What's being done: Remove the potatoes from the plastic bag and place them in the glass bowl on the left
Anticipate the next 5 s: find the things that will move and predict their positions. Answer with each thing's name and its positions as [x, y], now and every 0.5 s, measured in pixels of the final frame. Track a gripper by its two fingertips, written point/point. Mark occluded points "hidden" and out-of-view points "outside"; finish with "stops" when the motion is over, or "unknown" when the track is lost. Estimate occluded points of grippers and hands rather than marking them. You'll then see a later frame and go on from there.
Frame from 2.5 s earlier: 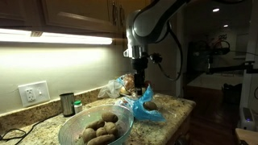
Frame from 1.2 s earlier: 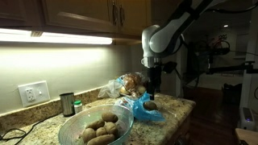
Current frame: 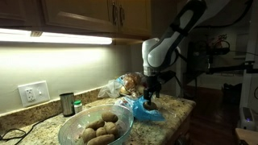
gripper: [157, 98]/[150, 104] [157, 99]/[149, 105] [156, 100]/[148, 106] [154, 103]/[145, 109] [157, 102]/[149, 108] [159, 102]/[151, 107] [156, 102]/[148, 107] [154, 101]/[146, 107] [155, 103]/[148, 107] [154, 104]/[150, 108] [155, 105]/[150, 109]

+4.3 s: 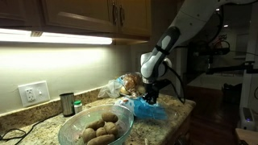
brown potato: [150, 107] [150, 107] [151, 109] [152, 110] stops
gripper: [155, 104]/[150, 108] [154, 104]/[150, 108] [156, 107]/[152, 111] [158, 110]/[154, 114] [160, 107]/[153, 114] [156, 103]/[149, 110] [155, 101]/[148, 108] [156, 102]/[150, 109] [155, 103]/[148, 109] [153, 102]/[146, 108] [149, 99]/[143, 105]

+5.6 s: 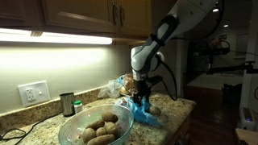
gripper: [147, 102]/[140, 108] [151, 104]/[143, 110] [155, 105]/[147, 111] [161, 106]/[153, 112] [162, 106]/[155, 111] [160, 107]/[153, 113] [161, 107]/[154, 113] [156, 110]/[152, 113] [155, 110]/[150, 114] [155, 110]/[150, 114] [155, 107]/[151, 110]

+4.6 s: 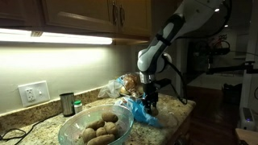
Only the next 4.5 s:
brown potato: [151, 111] [152, 107] [149, 100] [144, 97] [136, 96] [127, 98] [120, 108] [117, 126] [115, 135] [115, 135]
gripper: [155, 110]/[150, 113] [155, 106]/[150, 109] [152, 99]/[148, 102] [147, 95]/[143, 99] [139, 94]/[135, 99] [129, 94]/[125, 99] [123, 105]/[120, 111] [117, 109]/[113, 116] [117, 106]/[112, 114] [121, 103]/[116, 111]

